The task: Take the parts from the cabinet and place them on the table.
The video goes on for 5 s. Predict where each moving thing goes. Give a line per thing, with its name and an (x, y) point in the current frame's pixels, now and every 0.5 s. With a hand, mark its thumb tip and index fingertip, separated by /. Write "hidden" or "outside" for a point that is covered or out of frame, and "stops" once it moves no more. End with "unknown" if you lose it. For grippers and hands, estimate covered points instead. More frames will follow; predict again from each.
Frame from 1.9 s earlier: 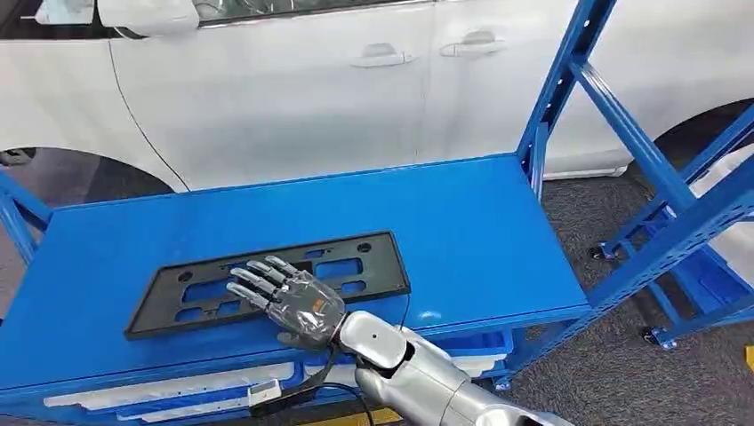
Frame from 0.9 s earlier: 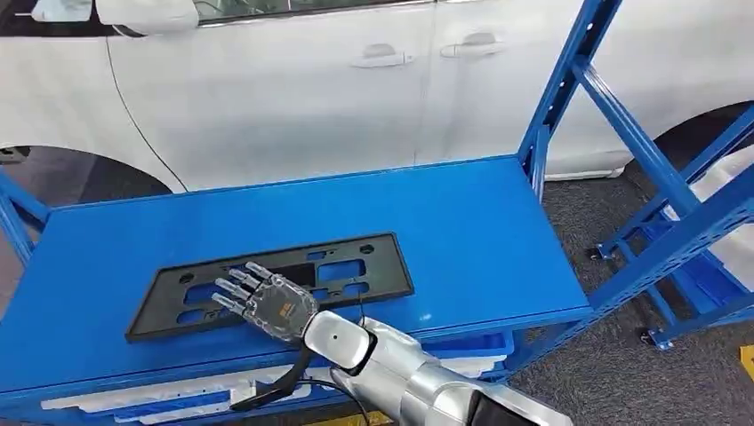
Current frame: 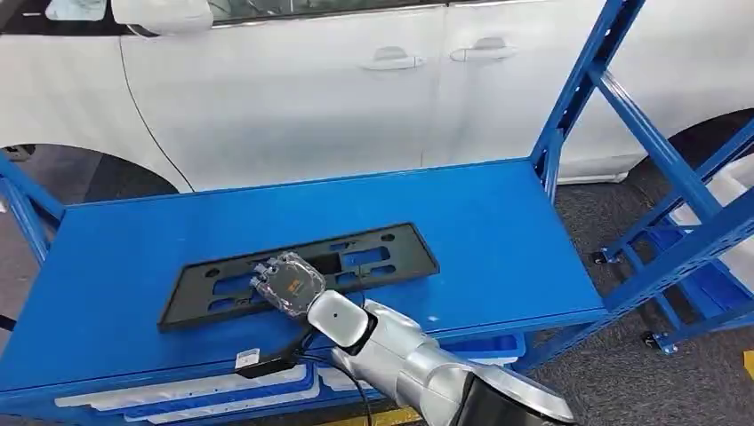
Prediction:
black license plate holder: (299, 275) (316, 268) (318, 262) (320, 249) (375, 213) (430, 177) (433, 170) (436, 166) (440, 177) (438, 194) (434, 207)
right robot hand: (270, 304)/(256, 291) (282, 298)/(268, 285) (283, 289)/(269, 276) (291, 276)/(276, 263) (359, 263)/(345, 254) (428, 251)/(413, 245) (432, 244)/(419, 239) (436, 243)/(423, 238) (444, 246)/(431, 242) (443, 254)/(429, 251) (435, 265)/(421, 262)

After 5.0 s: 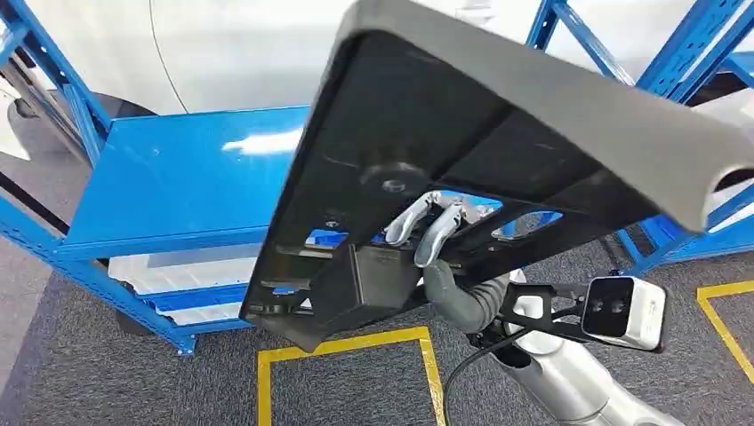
black license plate holder: (434, 207) (430, 189) (426, 172) (423, 167) (428, 187) (434, 208) (442, 231) (469, 288) (498, 314) (490, 273) (481, 248)
right robot hand: (435, 265)/(421, 262) (434, 251)/(421, 249) (435, 235)/(421, 230) (432, 229)/(419, 224) (437, 249)/(424, 245) (442, 269)/(428, 266) (448, 287)/(435, 285) (471, 326)/(460, 324) (502, 342)/(494, 341) (496, 315)/(489, 312) (486, 297)/(479, 293)

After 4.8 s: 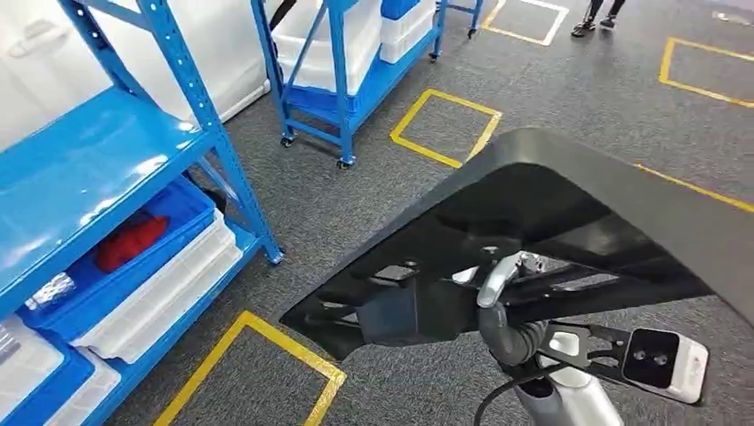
black license plate holder: (485, 260) (476, 233) (470, 251) (471, 283) (501, 300) (515, 294) (511, 287) (497, 271) (489, 259) (489, 238) (479, 221)
right robot hand: (490, 306)/(483, 302) (481, 286)/(474, 283) (475, 299)/(466, 296) (475, 322)/(466, 319) (509, 337)/(501, 334) (522, 333)/(516, 329) (517, 329)/(511, 325) (502, 317)/(495, 313) (495, 307)/(487, 303) (499, 284)/(492, 280) (489, 268)/(481, 263)

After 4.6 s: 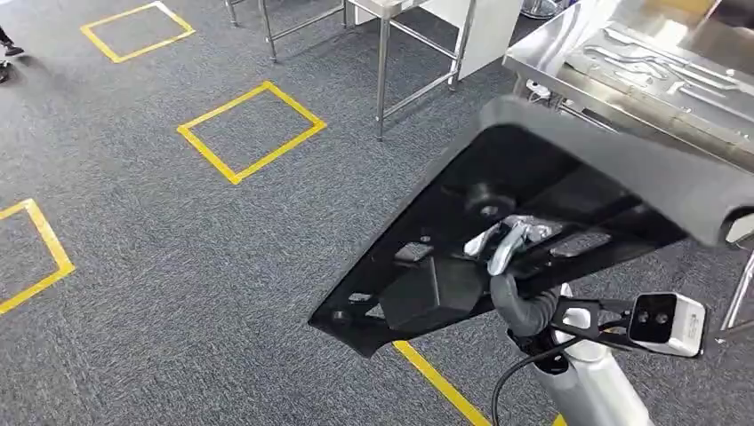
black license plate holder: (490, 231) (474, 218) (457, 209) (436, 217) (430, 216) (435, 207) (432, 217) (432, 205) (431, 193) (420, 209) (414, 201)
right robot hand: (501, 277)/(494, 272) (484, 265)/(476, 260) (467, 258)/(458, 253) (449, 267)/(439, 265) (446, 263)/(434, 262) (450, 249)/(441, 246) (445, 255)/(435, 253) (444, 249)/(434, 246) (443, 241)/(432, 238) (433, 254)/(422, 250) (427, 247)/(416, 245)

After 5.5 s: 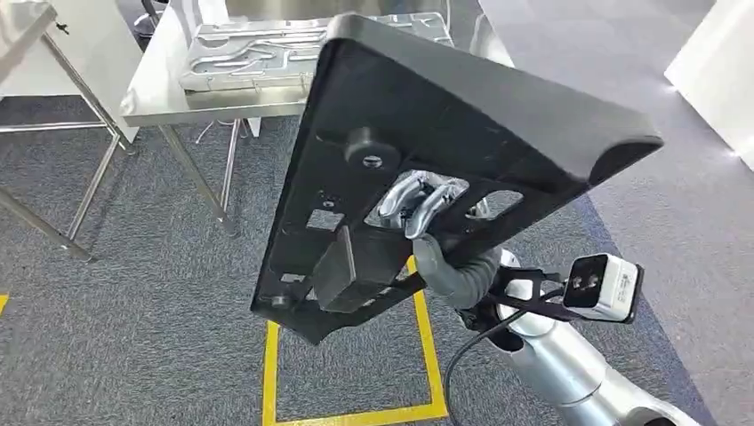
black license plate holder: (410, 188) (409, 181) (422, 167) (415, 212) (413, 238) (423, 253) (423, 234) (419, 209) (432, 196) (455, 207) (471, 234)
right robot hand: (422, 239)/(410, 235) (421, 231)/(408, 227) (432, 219)/(421, 214) (429, 254)/(417, 252) (426, 275)/(415, 273) (437, 284)/(425, 282) (437, 267)/(425, 265) (432, 245)/(419, 243) (445, 234)/(433, 231) (468, 245)/(456, 241) (482, 272)/(472, 269)

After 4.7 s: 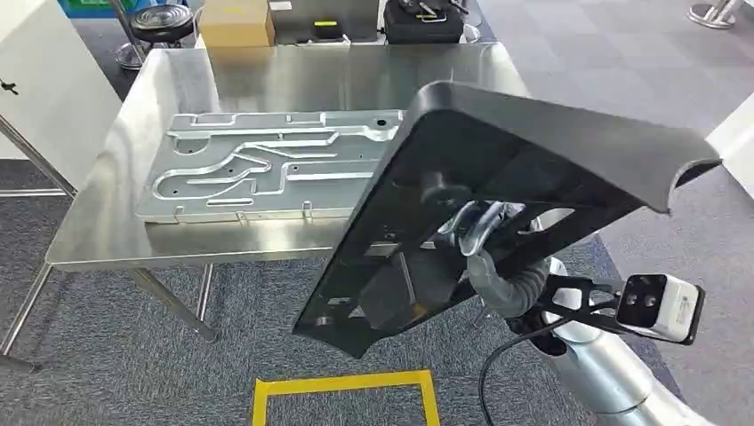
black license plate holder: (464, 219) (476, 244) (494, 287) (529, 282) (550, 79) (470, 68) (397, 122) (388, 189) (391, 203) stops
right robot hand: (477, 255)/(465, 252) (486, 283)/(476, 281) (500, 319)/(492, 318) (537, 328)/(536, 323) (545, 103)/(536, 89) (457, 80)/(444, 62) (374, 130)/(360, 113) (342, 198)/(330, 185) (350, 208)/(339, 194) (364, 204)/(353, 189) (363, 205)/(349, 181)

